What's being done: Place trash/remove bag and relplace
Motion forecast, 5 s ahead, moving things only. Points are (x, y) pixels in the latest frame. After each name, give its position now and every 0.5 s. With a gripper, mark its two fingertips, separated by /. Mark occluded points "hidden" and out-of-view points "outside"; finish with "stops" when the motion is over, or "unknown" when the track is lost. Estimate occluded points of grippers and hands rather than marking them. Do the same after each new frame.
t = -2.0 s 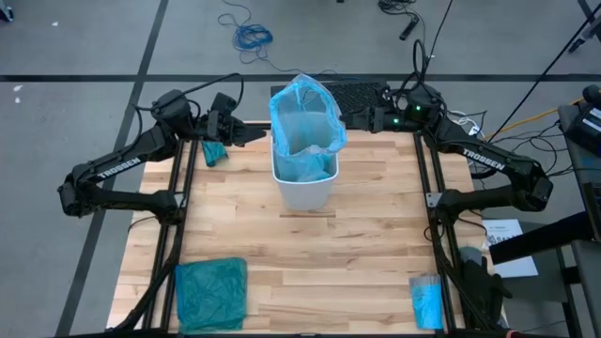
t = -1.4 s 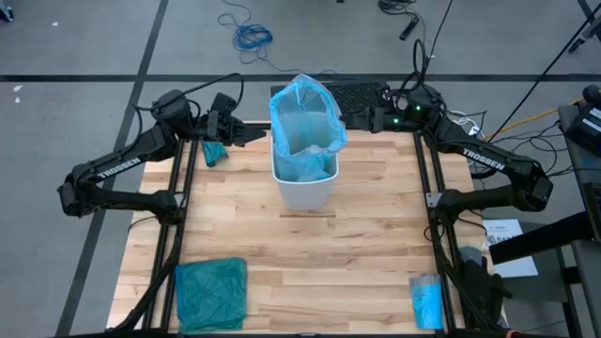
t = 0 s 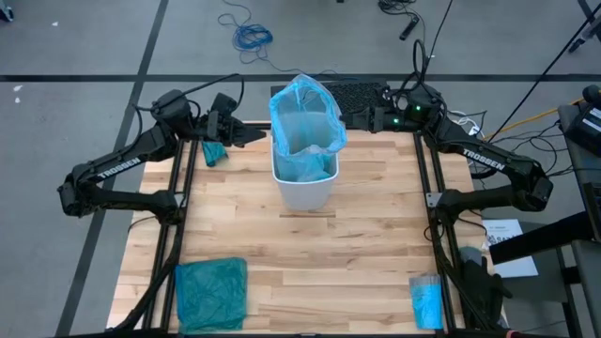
robot's left gripper: (265, 135)/(265, 135) (263, 146)/(263, 146) (267, 137)/(267, 136) (277, 144)/(277, 141) (278, 139)/(278, 139) (269, 124)/(269, 124) (259, 103)/(259, 103) (258, 89)/(258, 89) (282, 77)/(282, 77) (281, 56)/(281, 56) (299, 65)/(299, 65)
robot's right gripper: (339, 117)/(339, 117) (339, 117)/(339, 117) (339, 116)/(339, 116) (339, 116)/(339, 116) (339, 116)/(339, 116) (340, 112)/(340, 112) (351, 99)/(351, 99) (350, 89)/(350, 89) (333, 78)/(333, 78) (350, 53)/(350, 53) (336, 59)/(336, 59)

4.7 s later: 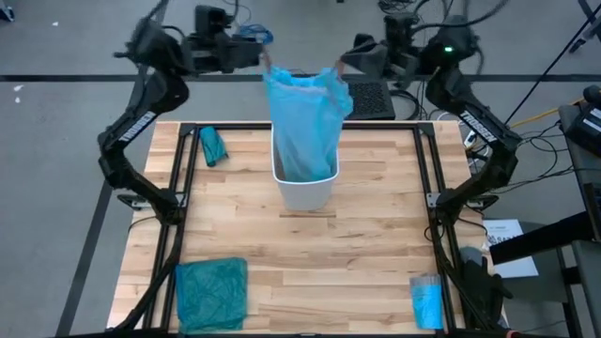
blue drawstring trash bag: (306, 120) (311, 126) (314, 131) stops
robot's left gripper: (278, 54)/(278, 54) (307, 68)/(307, 68) (311, 67)/(311, 67) (311, 70)/(311, 70) (313, 73)/(313, 73) (313, 73)/(313, 73) (314, 74)/(314, 74) (315, 76)/(315, 76) (316, 78)/(316, 78) (314, 71)/(314, 71) (313, 78)/(313, 78)
robot's right gripper: (342, 56)/(342, 56) (336, 59)/(336, 59) (320, 68)/(320, 68) (319, 70)/(319, 70) (317, 74)/(317, 74) (320, 77)/(316, 75) (320, 81)/(316, 79) (315, 80)/(311, 78) stops

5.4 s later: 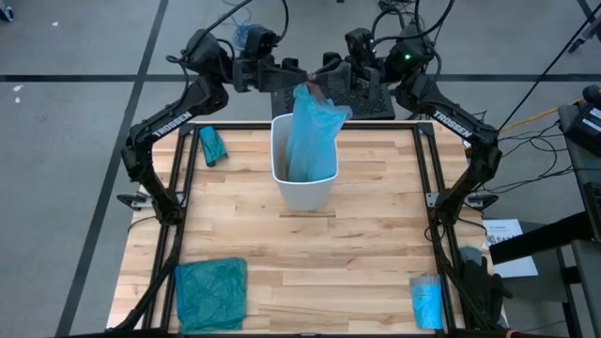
blue drawstring trash bag: (314, 131) (314, 131) (314, 132) (314, 134) (313, 137) (311, 138) (307, 136) (299, 128) (291, 120) stops
robot's left gripper: (311, 79)/(300, 80) (309, 73)/(293, 75) (316, 88)/(303, 89) (324, 90)/(313, 91) (329, 90)/(319, 92) (323, 91)/(323, 91) (316, 97)/(316, 97) (284, 67)/(284, 67) (281, 62)/(281, 62) (269, 64)/(269, 64) (277, 49)/(277, 49)
robot's right gripper: (311, 78)/(311, 78) (314, 77)/(314, 77) (315, 76)/(315, 76) (315, 76)/(315, 76) (313, 77)/(313, 77) (313, 74)/(313, 74) (331, 82)/(319, 77) (327, 88)/(319, 82) (307, 100)/(306, 90) (320, 86)/(328, 77) (332, 95)/(337, 85)

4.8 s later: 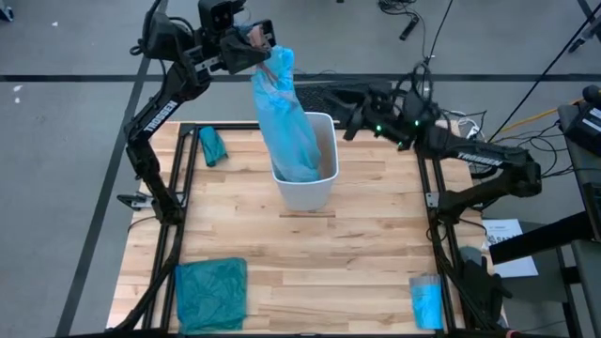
blue drawstring trash bag: (285, 117) (293, 116) (293, 117) (294, 117) (298, 117) (298, 117) (294, 124) (290, 129) (290, 129) (292, 131) (292, 135)
robot's left gripper: (267, 57)/(267, 57) (285, 43)/(285, 43) (286, 45)/(286, 45) (288, 47)/(288, 47) (295, 42)/(295, 42) (295, 42)/(295, 42) (291, 57)/(291, 57) (255, 56)/(255, 56) (252, 57)/(252, 57) (252, 54)/(252, 54) (265, 53)/(265, 53)
robot's right gripper: (327, 97)/(332, 90) (310, 113)/(317, 97) (303, 114)/(310, 99) (303, 122)/(307, 107) (303, 122)/(307, 107) (300, 121)/(306, 103) (281, 114)/(288, 102) (280, 115)/(287, 105) (280, 119)/(286, 108) (303, 112)/(307, 96) (293, 123)/(297, 100)

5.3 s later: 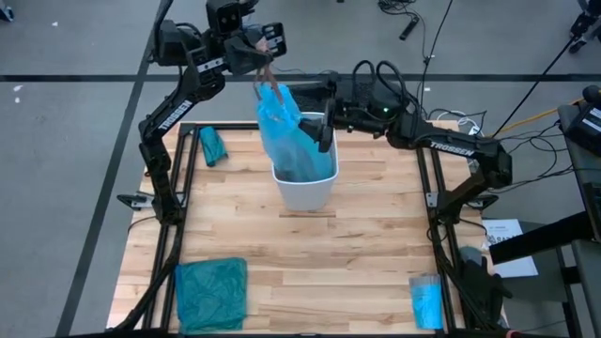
robot's left gripper: (269, 61)/(269, 61) (287, 64)/(287, 64) (279, 65)/(279, 65) (231, 57)/(231, 57) (229, 53)/(229, 53) (261, 52)/(261, 52) (269, 63)/(269, 63) (281, 80)/(281, 80) (275, 72)/(275, 72) (245, 68)/(245, 68) (252, 61)/(252, 61)
robot's right gripper: (288, 115)/(293, 91) (275, 127)/(273, 103) (262, 135)/(262, 115) (264, 140)/(264, 121) (287, 131)/(284, 109) (280, 131)/(276, 109) (278, 124)/(273, 102) (267, 131)/(263, 109) (262, 142)/(262, 123) (266, 141)/(267, 123) (278, 143)/(274, 122)

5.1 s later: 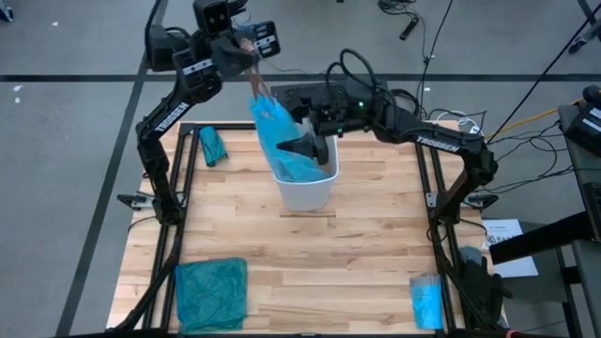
blue drawstring trash bag: (284, 141) (287, 141) (289, 139) (290, 140) (288, 139) (281, 136) (276, 133) stops
robot's left gripper: (255, 60)/(255, 60) (271, 55)/(271, 55) (284, 63)/(284, 63) (291, 72)/(291, 72) (281, 80)/(281, 80) (222, 66)/(222, 66) (177, 58)/(177, 58) (168, 57)/(168, 57) (164, 60)/(164, 60) (165, 62)/(165, 62) (181, 52)/(181, 52)
robot's right gripper: (277, 144)/(273, 122) (275, 135)/(272, 110) (272, 131)/(269, 110) (269, 131)/(267, 111) (261, 132)/(262, 115) (260, 135)/(261, 118) (260, 135)/(261, 118) (260, 135)/(262, 119) (260, 136)/(262, 120) (269, 138)/(263, 120) (292, 135)/(285, 114)

